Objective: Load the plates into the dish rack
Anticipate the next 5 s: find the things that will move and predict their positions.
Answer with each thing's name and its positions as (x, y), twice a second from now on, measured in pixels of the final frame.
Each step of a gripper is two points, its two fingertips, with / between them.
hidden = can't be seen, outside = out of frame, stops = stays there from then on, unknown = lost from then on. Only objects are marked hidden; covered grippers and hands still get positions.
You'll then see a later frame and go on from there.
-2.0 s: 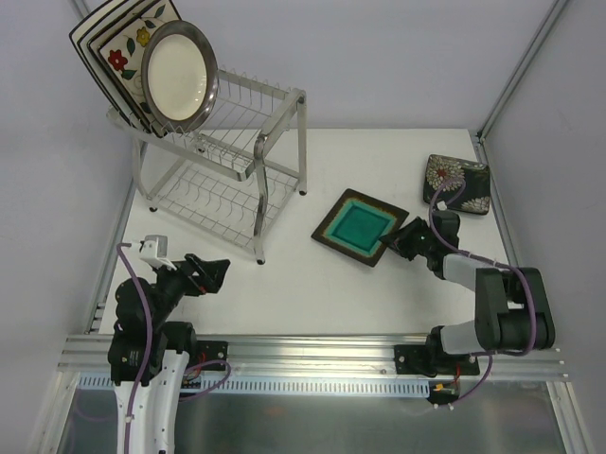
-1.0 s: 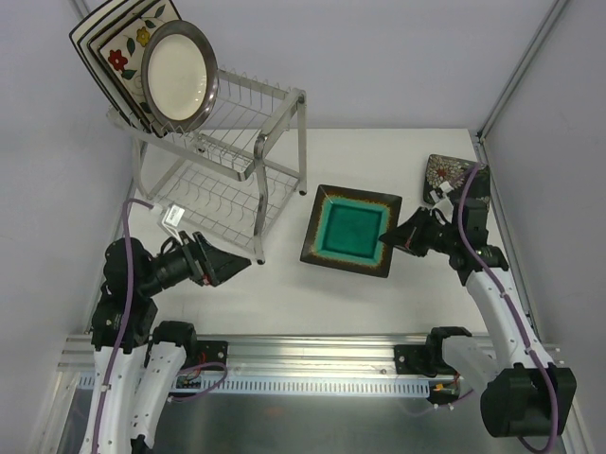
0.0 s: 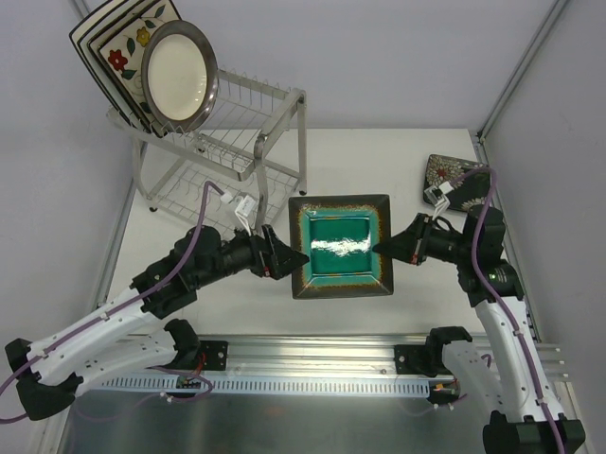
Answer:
square teal plate with dark rim: (341, 246) (340, 245) (338, 244) (337, 247) (332, 258) (329, 247) (342, 194) (350, 125) (296, 64) (224, 32) (192, 24)
robot's left gripper: (288, 249)/(308, 256) (301, 243)/(313, 247) (307, 244)/(316, 247) (310, 246)/(312, 247) (304, 258)/(306, 259) (299, 248)/(301, 249) (308, 178)/(310, 180) (324, 105)/(326, 106) (261, 44)/(264, 45) (180, 23)/(183, 23) (153, 17)/(156, 17)
robot's right gripper: (374, 247)/(375, 247) (374, 244)/(375, 244) (373, 243)/(373, 243) (373, 242)/(373, 242) (371, 251)/(381, 242) (385, 246)/(410, 233) (421, 245)/(458, 243) (424, 252)/(462, 251) (419, 255)/(456, 254) stops

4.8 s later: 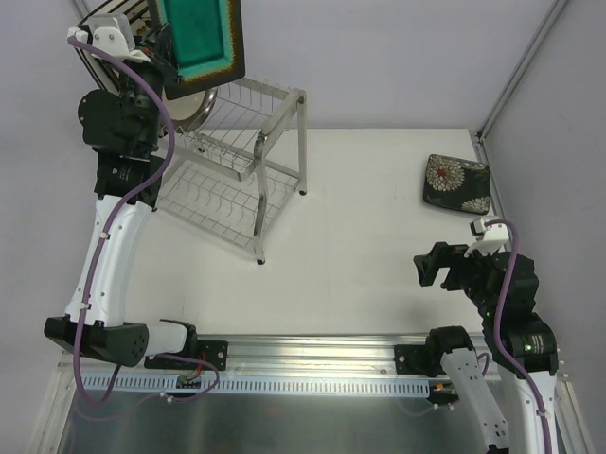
square teal plate with dark rim: (195, 26) (189, 21) (200, 28) (196, 24) (193, 22) (202, 40) (204, 51) (203, 56) (199, 61) (194, 65) (188, 70)
robot's left gripper: (161, 20)/(164, 20) (158, 16)/(161, 16) (172, 22)/(175, 23) (177, 21)/(180, 21) (162, 10)/(165, 10) (174, 30)/(177, 30) (178, 45)/(181, 46) (174, 52)/(177, 53) (172, 63)/(174, 64) (170, 74)/(173, 74) (167, 89)/(170, 89)

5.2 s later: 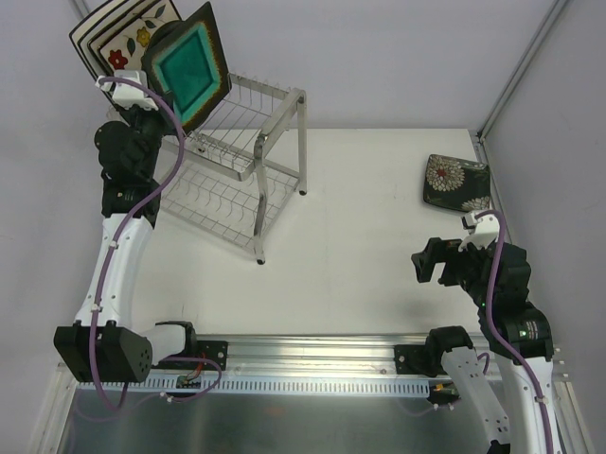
robot's left gripper: (167, 91)/(169, 91) (163, 95)/(166, 94) (162, 97)/(166, 97) (160, 104)/(177, 103) (148, 107)/(181, 104) (127, 144)/(170, 139) (164, 236)/(198, 231) (175, 257)/(207, 252) stops
robot's right gripper: (414, 255)/(450, 252) (414, 255)/(450, 252) (415, 255)/(451, 252) (415, 255)/(450, 252) (414, 255)/(450, 252) (413, 243)/(448, 245) (426, 208)/(457, 227) (456, 198)/(464, 222) (451, 201)/(454, 219) (444, 199)/(446, 213) (439, 201)/(440, 208)

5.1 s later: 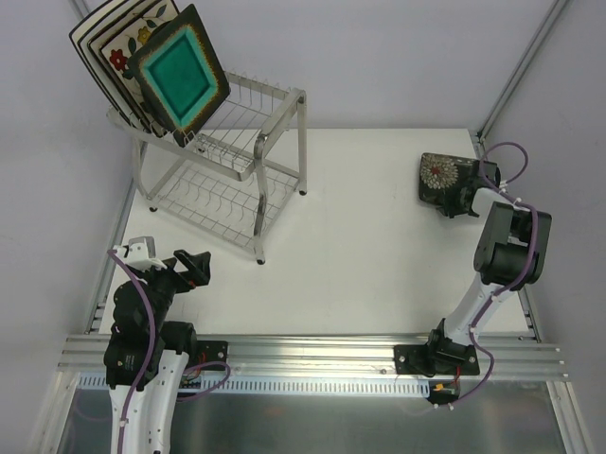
black square floral plate: (452, 181) (398, 186) (381, 201) (380, 202) (380, 202) (381, 203) (387, 205) (389, 210) (384, 205) (382, 203) (380, 202)
robot's right gripper: (437, 201)/(438, 207) (400, 212)/(402, 216) (400, 225)/(407, 232) (403, 231)/(408, 236) (404, 231)/(406, 233) (406, 230)/(406, 230) (416, 226)/(416, 226) (415, 235)/(416, 237) (411, 229)/(422, 239) (412, 213)/(422, 224) (410, 207)/(418, 215)

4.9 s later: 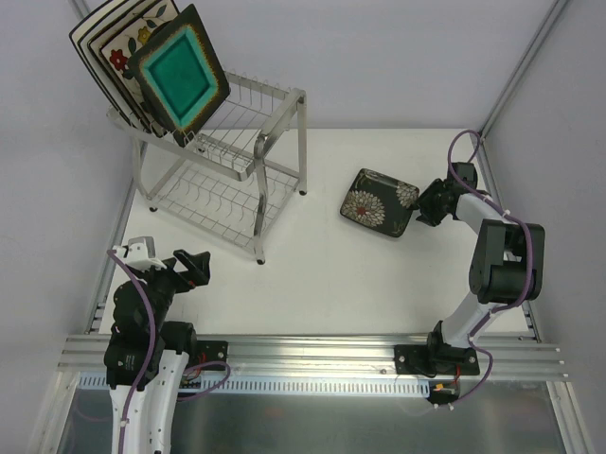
robot's left gripper: (175, 257)/(207, 251) (173, 257)/(206, 251) (173, 257)/(206, 251) (174, 257)/(206, 251) (183, 254)/(215, 253) (221, 253)/(240, 243) (256, 256)/(277, 249) (307, 259)/(339, 257) (341, 247)/(372, 244) (342, 240)/(366, 231) (353, 231)/(369, 223)
robot's right gripper: (410, 209)/(418, 217) (408, 213)/(415, 220) (399, 226)/(406, 233) (400, 232)/(402, 234) (402, 232)/(402, 232) (402, 231)/(403, 231) (400, 232)/(401, 232) (396, 234)/(397, 235) (394, 238)/(394, 238) stops

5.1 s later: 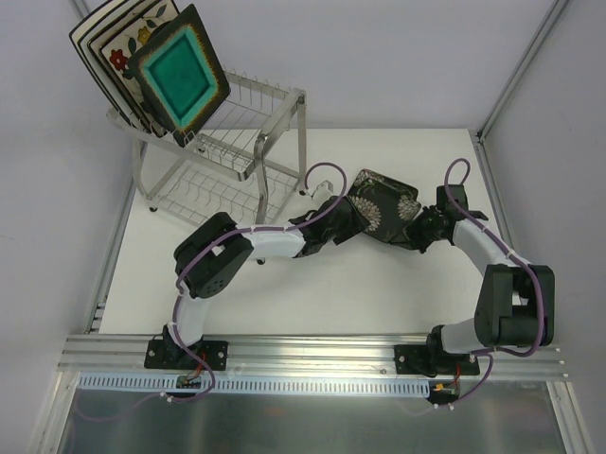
black square floral plate: (382, 212) (381, 214) (383, 214) (380, 218) (378, 222) (375, 218) (367, 225) (367, 235) (368, 235) (370, 232) (381, 232)
robot's left gripper: (354, 230)/(368, 222) (358, 229)/(365, 224) (359, 227)/(361, 226) (355, 228)/(356, 227) (353, 227)/(355, 226) (349, 222)/(351, 221) (340, 231)/(341, 230) (336, 239)/(337, 238) (339, 237)/(340, 236) (339, 236)/(340, 235) (351, 236)/(358, 231)
robot's right gripper: (391, 241)/(392, 242) (390, 243)/(390, 244) (388, 246)/(390, 250) (392, 230)/(408, 246) (408, 225)/(429, 239) (412, 222)/(434, 236) (403, 218)/(425, 229) (390, 220)/(408, 227) (388, 230)/(402, 235) (396, 230)/(399, 231) (409, 230)/(412, 232)

